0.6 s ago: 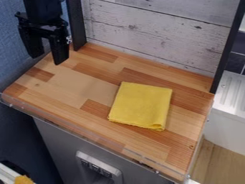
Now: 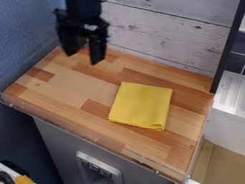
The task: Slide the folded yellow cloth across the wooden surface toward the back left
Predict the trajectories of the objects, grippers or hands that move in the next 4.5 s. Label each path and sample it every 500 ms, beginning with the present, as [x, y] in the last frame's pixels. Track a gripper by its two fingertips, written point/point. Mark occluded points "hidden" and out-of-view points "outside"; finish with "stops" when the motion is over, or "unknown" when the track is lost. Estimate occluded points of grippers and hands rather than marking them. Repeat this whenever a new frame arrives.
folded yellow cloth: [141, 105] [141, 105] [141, 105] [141, 105] [141, 105] [138, 103] [127, 97] [108, 86] [96, 81] [89, 77]
black robot gripper: [70, 55]/[97, 63] [96, 58]/[120, 66] [122, 61]/[143, 69] [136, 77]/[146, 81] [137, 100]/[141, 101] [132, 107]/[136, 108] [121, 103]/[125, 104] [103, 91]/[107, 92] [91, 86]/[95, 87] [82, 75]/[93, 78]

